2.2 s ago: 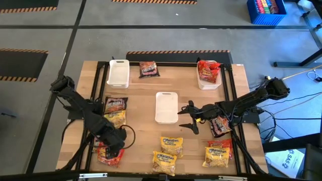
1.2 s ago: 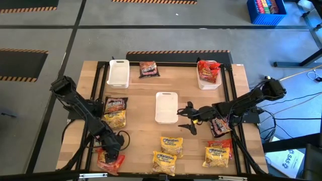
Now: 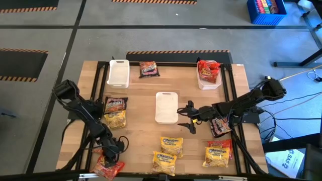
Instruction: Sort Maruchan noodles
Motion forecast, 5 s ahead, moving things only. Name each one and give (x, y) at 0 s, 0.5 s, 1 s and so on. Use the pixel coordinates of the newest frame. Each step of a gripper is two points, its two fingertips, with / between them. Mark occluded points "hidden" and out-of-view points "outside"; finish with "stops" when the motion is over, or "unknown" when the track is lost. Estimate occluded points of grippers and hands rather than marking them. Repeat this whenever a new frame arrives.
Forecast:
red noodle packet: (109, 168) (127, 157) (146, 145) (157, 131) (164, 115) (164, 115) (164, 115) (164, 115) (164, 115) (167, 111) (177, 100)
robot's left gripper: (111, 162)/(111, 162) (130, 155)/(130, 155) (146, 140)/(146, 140) (156, 127)/(156, 127) (161, 112)/(161, 112) (162, 113)/(162, 113) (161, 114)/(161, 114) (163, 113)/(163, 113) (163, 113)/(163, 113) (160, 112)/(161, 115) (150, 115)/(151, 119)
robot's right gripper: (177, 124)/(177, 113) (176, 124)/(176, 113) (176, 124)/(175, 113) (175, 125)/(174, 114) (172, 123)/(171, 112) (165, 118)/(167, 107) (168, 116)/(170, 104) (164, 118)/(164, 106) (163, 117)/(163, 112) (167, 115)/(167, 112) (191, 97)/(191, 94)

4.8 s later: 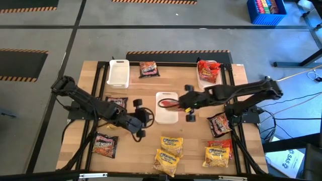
red noodle packet: (172, 105) (183, 94) (195, 83) (206, 73) (209, 76) (211, 78) (211, 80) (211, 80) (211, 80) hidden hidden
robot's left gripper: (152, 114)/(152, 118) (152, 112)/(152, 116) (153, 111)/(153, 114) (153, 111)/(153, 114) (152, 111)/(153, 114) (153, 111)/(153, 114) (153, 110)/(153, 114) (154, 111)/(155, 114) (154, 111)/(155, 114) (157, 112)/(157, 117) (155, 121)/(155, 129)
robot's right gripper: (179, 106)/(179, 103) (206, 80)/(207, 77) (210, 75)/(211, 73) (207, 76)/(209, 74) (209, 77)/(212, 73) (211, 77)/(214, 72) (207, 77)/(209, 75) (208, 76)/(208, 76) (208, 75)/(210, 72) (195, 88)/(196, 82) (181, 118)/(179, 110)

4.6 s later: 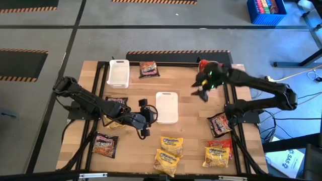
red noodle packet: (220, 149) (220, 149) (220, 149) (220, 149) (220, 149) (220, 149) (220, 149) (216, 147) (215, 146) (215, 147) (212, 152)
yellow noodle packet: (216, 157) (216, 157) (216, 157) (216, 157) (216, 157) (216, 157) (215, 154) (210, 154) (207, 157) (207, 158) (200, 160)
black noodle packet: (220, 125) (220, 125) (220, 125) (220, 125) (220, 125) (219, 125) (217, 126) (211, 127) (210, 127) (210, 127) (213, 128)
robot's left gripper: (157, 115)/(158, 120) (154, 123)/(154, 131) (155, 124)/(155, 132) (166, 123)/(166, 131) (166, 125)/(165, 132) stops
robot's right gripper: (190, 95)/(191, 88) (181, 122)/(179, 113) (190, 136)/(188, 128) (207, 142)/(210, 138) (219, 140)/(222, 134) (214, 146)/(216, 139) (212, 144)/(212, 140) (203, 140)/(203, 140) (203, 135)/(204, 134) (220, 144)/(222, 137) (216, 149)/(219, 141)

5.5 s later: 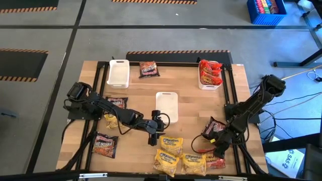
red noodle packet: (211, 159) (211, 162) (211, 163) (211, 163) (205, 151) (194, 137) (193, 136) (192, 136) (192, 135) (196, 117) (205, 90)
robot's left gripper: (166, 126)/(165, 133) (166, 125)/(165, 133) (166, 125)/(165, 133) (166, 124)/(166, 132) (168, 123)/(168, 131) (172, 123)/(172, 131) (171, 124)/(171, 132) (171, 124)/(171, 132) (170, 124)/(170, 132) (164, 121)/(164, 129) (163, 121)/(163, 129)
robot's right gripper: (216, 157)/(219, 149) (212, 159)/(215, 152) (213, 155)/(213, 154) (212, 154)/(212, 154) (206, 145)/(206, 145) (197, 133)/(197, 133) (194, 133)/(195, 127) (191, 139)/(190, 127) (189, 137)/(189, 132) (194, 124)/(194, 119) (206, 89)/(207, 85)

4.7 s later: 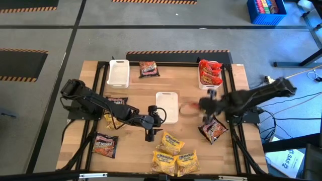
red noodle packet: (211, 80) (211, 79) (211, 78) (210, 77) (211, 76) (212, 76) (213, 75) (213, 75) (214, 74) (215, 74) (217, 74)
red noodle packet: (199, 106) (209, 80) (212, 80) (214, 79) (214, 80) (215, 80) (215, 80) (214, 79) (215, 79) (216, 79) (218, 79)
robot's right gripper: (198, 108)/(199, 104) (208, 84)/(210, 81) (208, 79)/(209, 76) (207, 80)/(209, 77) (207, 79)/(208, 76) (207, 82)/(208, 78) (209, 82)/(210, 79) (209, 83)/(210, 80) (212, 83)/(215, 76) (214, 82)/(218, 76) (221, 80)/(221, 80)

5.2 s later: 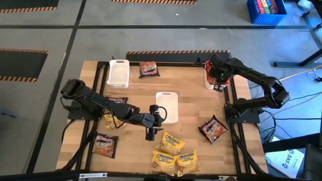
robot's left gripper: (164, 121)/(164, 129) (165, 121)/(164, 129) (165, 121)/(165, 129) (166, 121)/(165, 129) (166, 121)/(165, 129) (167, 121)/(166, 129) (161, 127)/(160, 135) (153, 129)/(152, 137) (154, 135)/(153, 143) (158, 140)/(158, 147) (160, 138)/(160, 145)
robot's right gripper: (220, 81)/(220, 81) (220, 82)/(220, 82) (220, 82)/(220, 81) (220, 81)/(221, 78) (221, 82)/(223, 76) (208, 85)/(210, 81) (192, 110)/(192, 104) (185, 127)/(184, 120) (180, 139)/(180, 132) (176, 142)/(178, 134) (171, 146)/(173, 140)

